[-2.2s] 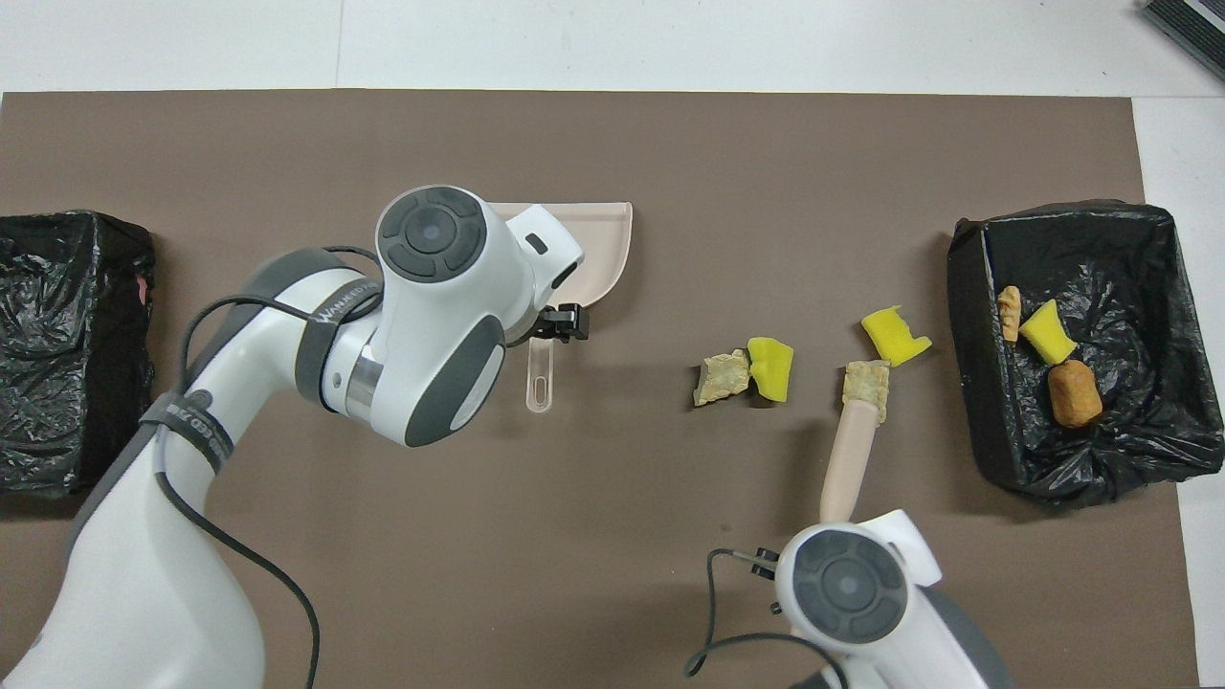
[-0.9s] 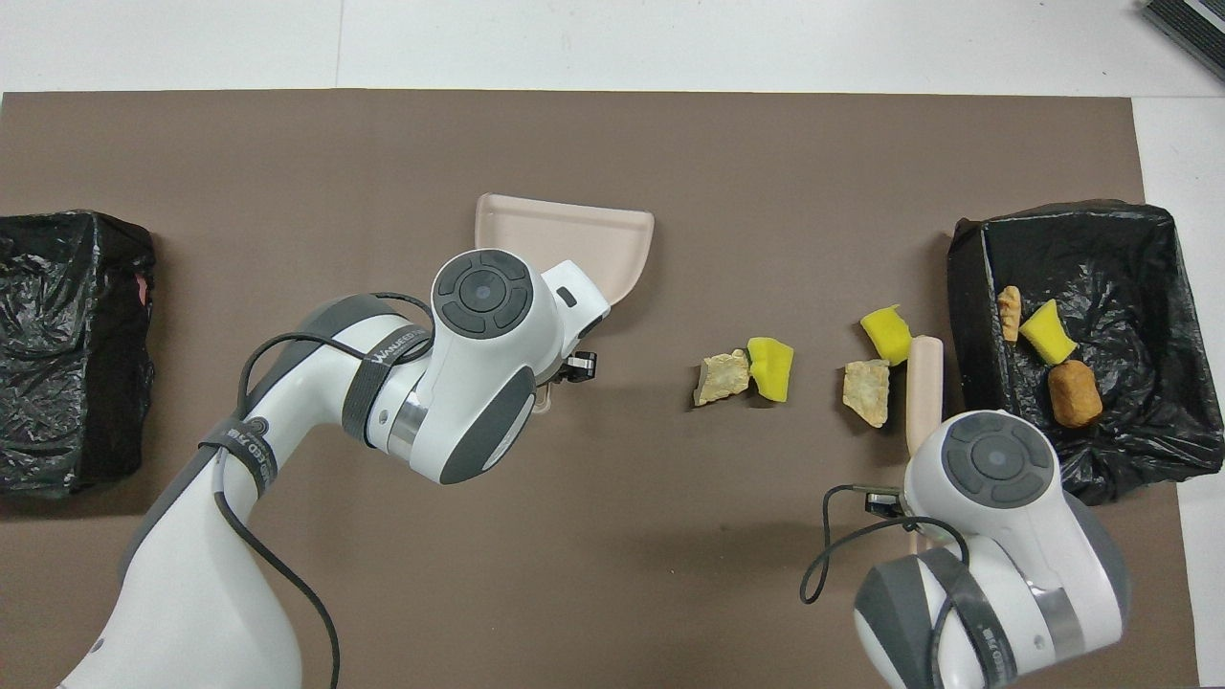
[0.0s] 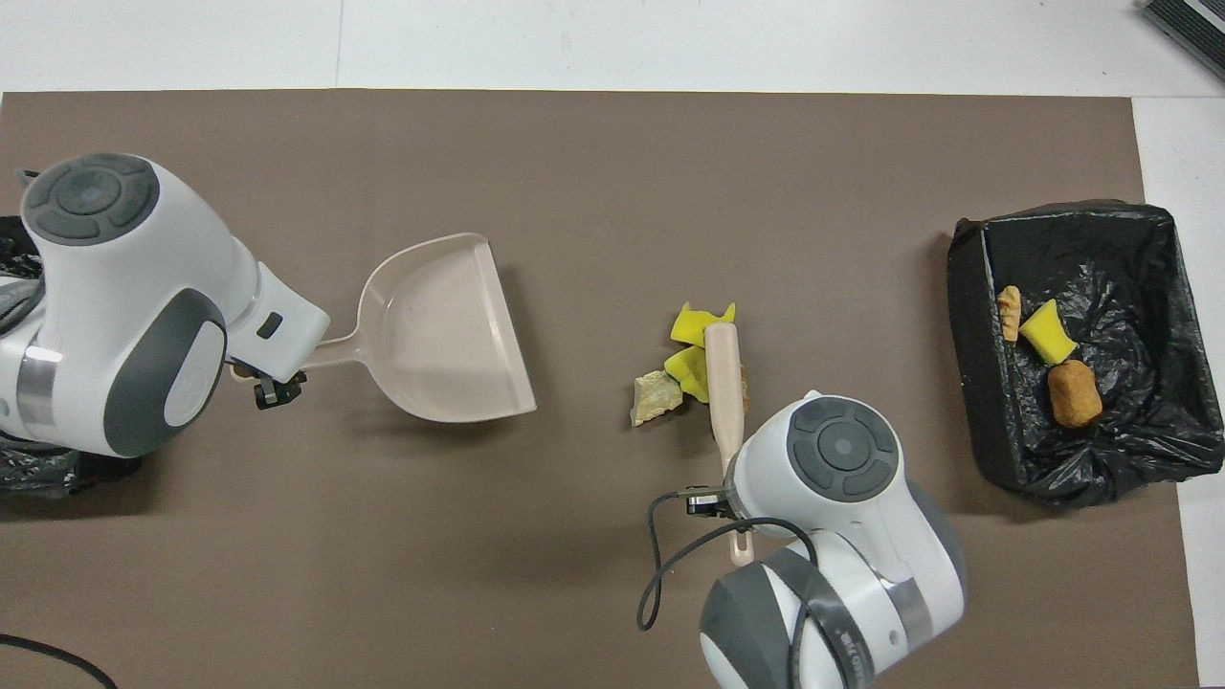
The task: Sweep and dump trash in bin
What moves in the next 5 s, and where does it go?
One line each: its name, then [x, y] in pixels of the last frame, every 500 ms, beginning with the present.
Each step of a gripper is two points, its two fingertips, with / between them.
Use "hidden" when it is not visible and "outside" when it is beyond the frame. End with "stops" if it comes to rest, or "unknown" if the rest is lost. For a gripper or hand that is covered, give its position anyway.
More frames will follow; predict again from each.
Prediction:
beige dustpan: [425, 335] [423, 363] [438, 400] [436, 406] [432, 405] [428, 398] [425, 390] [425, 390] [428, 392] [429, 392] [422, 379]
beige hand brush: [731, 433] [702, 441] [623, 463] [512, 500] [458, 531] [515, 521] [629, 479] [591, 482] [496, 504] [493, 495] [543, 510]
yellow sponge piece: [701, 323] [681, 328] [614, 344] [531, 364] [492, 378] [489, 370] [482, 360] [482, 360] [431, 360] [425, 358] [413, 340]
yellow sponge piece: [689, 371] [668, 375] [604, 395] [528, 422] [496, 430] [483, 419] [486, 411] [486, 411] [428, 415] [423, 414] [416, 392]
pale bread chunk: [656, 396] [643, 404] [597, 434] [563, 460] [559, 453] [563, 449] [562, 444] [549, 444] [450, 458] [445, 456] [461, 431]
bread piece with striped crust: [729, 387] [712, 392] [651, 403] [577, 412] [559, 413] [565, 409] [566, 404] [554, 400] [475, 408] [470, 406] [479, 386]
robot's left gripper: [294, 378]/[289, 352] [309, 422]/[306, 397] [324, 444]/[320, 419] [325, 451]/[321, 426] [316, 451]/[311, 426] [310, 442]/[303, 418] stops
robot's right gripper: [745, 506]/[725, 506] [681, 524]/[660, 525] [611, 548]/[590, 547] [512, 574]/[491, 573] [473, 625]/[450, 625] [599, 559]/[578, 558] [629, 550]/[609, 547] [538, 567]/[517, 567] [494, 591]/[472, 592] [517, 541]/[495, 540] [559, 583]/[536, 582]

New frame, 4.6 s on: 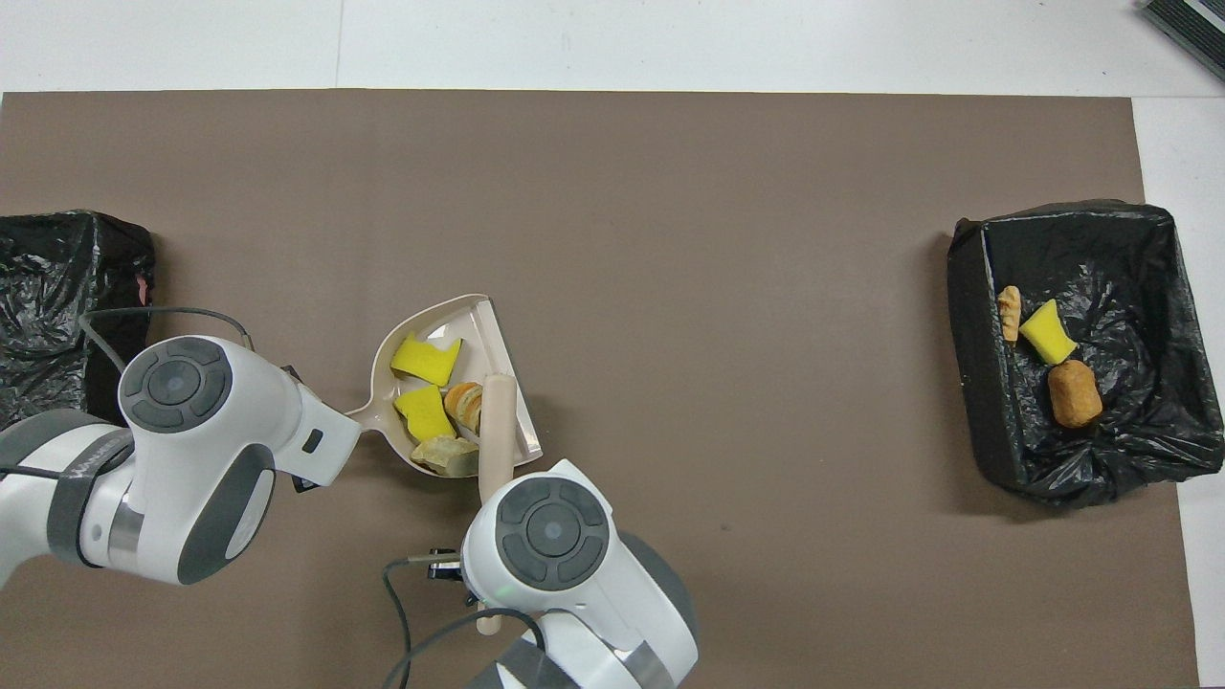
beige dustpan: [429, 392] [421, 377] [327, 315] [191, 278] [72, 279] [13, 366] hidden hidden hidden [4, 249] [103, 233]
beige hand brush: [494, 494] [550, 513] [556, 582] [549, 592] [549, 584] stops
yellow sponge piece: [425, 358] [412, 337] [309, 278] [167, 249] [37, 260] hidden hidden [0, 289] [0, 274] hidden hidden
yellow sponge piece: [423, 413] [416, 389] [321, 330] [192, 300] [75, 305] hidden hidden hidden hidden hidden hidden
pale bread chunk: [446, 455] [463, 427] [381, 361] [262, 315] [151, 301] hidden hidden [8, 415] [3, 438] [0, 454] [0, 454]
bread piece with striped crust: [471, 406] [480, 383] [392, 315] [262, 269] [140, 258] hidden [0, 377] [13, 348] [19, 333] stops
robot's left gripper: [323, 447]/[316, 423] [312, 435]/[303, 412] [196, 386]/[181, 363] [30, 398]/[6, 381] outside outside outside outside outside outside outside
robot's right gripper: [520, 540]/[498, 539] [562, 595]/[540, 594] outside [558, 674]/[537, 674] [576, 664]/[519, 660] [644, 524]/[571, 503] [801, 398]/[722, 368] [1039, 362]/[935, 332] [1100, 364]/[991, 338] [1115, 359]/[1004, 339] [1119, 356]/[1008, 341]

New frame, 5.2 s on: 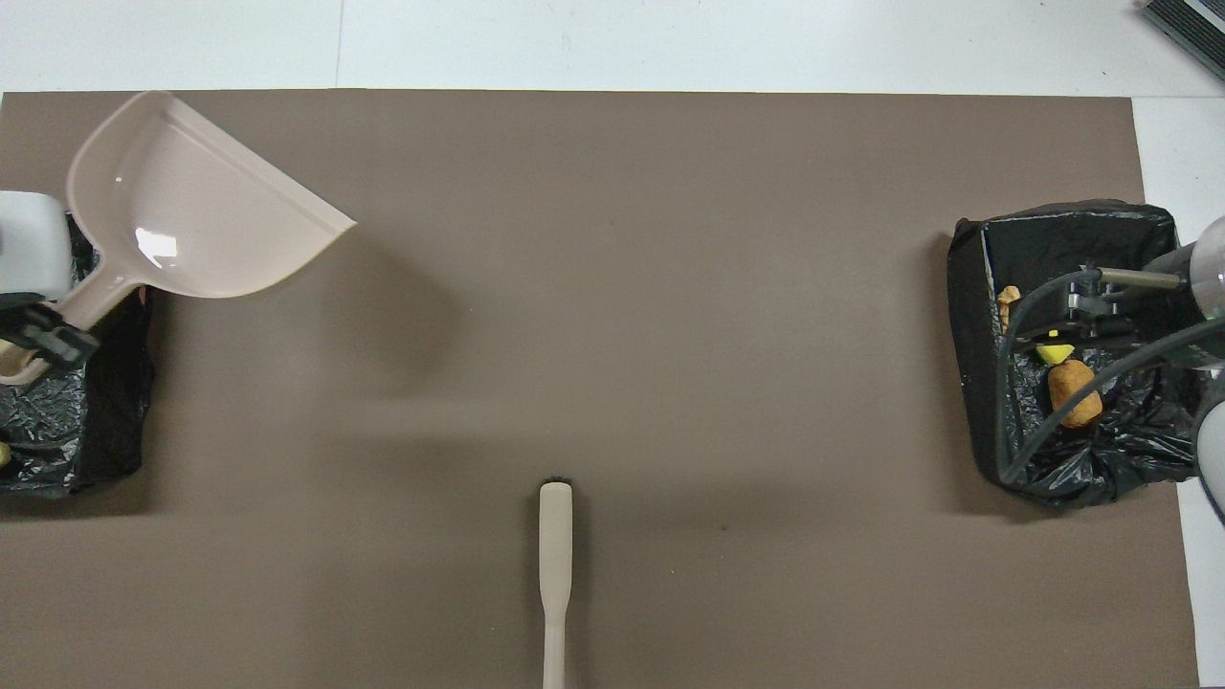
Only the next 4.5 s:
beige dustpan: [176, 222] [301, 235] [550, 274] [573, 303] [569, 322] stops
robot's left gripper: [102, 346]/[71, 326] [391, 391]/[360, 383] [552, 396]/[526, 392] [572, 411]/[546, 408] [579, 417]/[542, 416] [538, 364]/[463, 371] [397, 338]/[319, 343] [254, 339]/[166, 338] [166, 316]/[57, 315] [125, 302]/[8, 302]

